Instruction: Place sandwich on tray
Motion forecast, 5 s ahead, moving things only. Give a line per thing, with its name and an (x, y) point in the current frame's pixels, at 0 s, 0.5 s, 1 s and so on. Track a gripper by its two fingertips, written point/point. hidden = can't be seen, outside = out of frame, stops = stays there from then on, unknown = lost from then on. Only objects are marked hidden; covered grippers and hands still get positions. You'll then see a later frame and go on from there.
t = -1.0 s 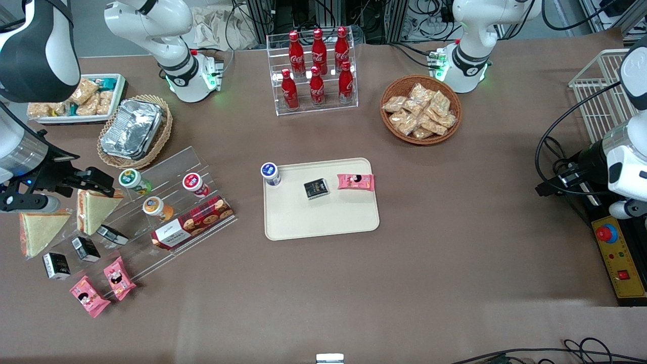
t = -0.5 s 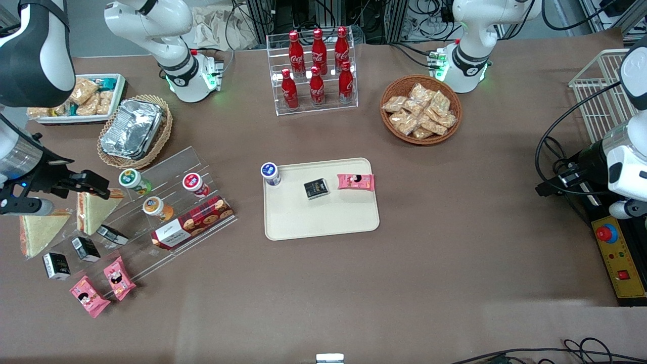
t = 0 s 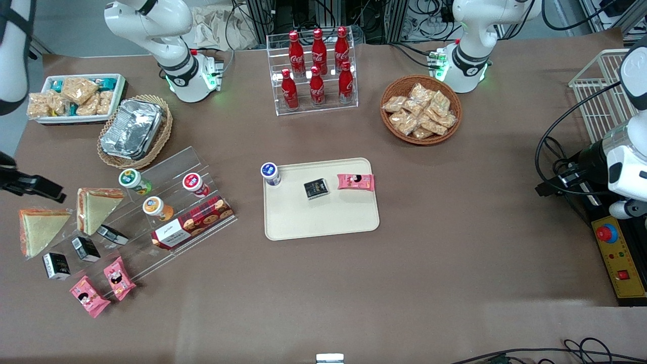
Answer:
wrapped triangular sandwich: (42, 231) (42, 231) (42, 231) (42, 231) (42, 231) (42, 231) (41, 228) (58, 216) (94, 204) (181, 199) (269, 193)
gripper: (27, 192)/(63, 199) outside/(28, 215) (1, 213)/(30, 223) outside/(28, 222) (5, 219)/(34, 225) (21, 225)/(42, 232) (28, 227)/(37, 230) (20, 213)/(25, 214) (84, 204)/(90, 207) (183, 192)/(188, 197) (259, 201)/(262, 207)

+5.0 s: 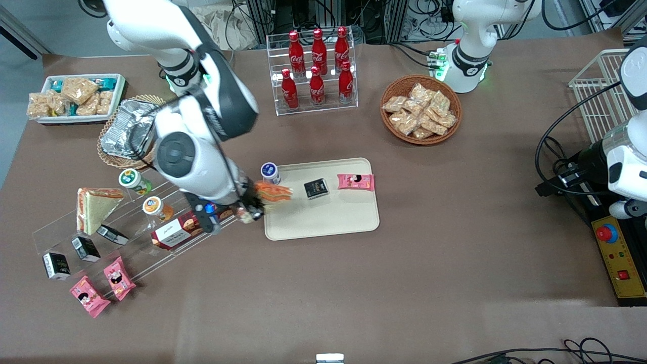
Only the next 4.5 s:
wrapped triangular sandwich: (269, 193) (287, 203) (305, 213) (311, 217) stops
gripper: (259, 201)/(262, 207) (301, 214)/(303, 219) (308, 216)/(310, 221) (307, 214)/(309, 223) (304, 208)/(310, 233) (283, 191)/(294, 218) (214, 170)/(235, 194) (152, 173)/(185, 185) (84, 186)/(121, 190) (57, 191)/(97, 191)

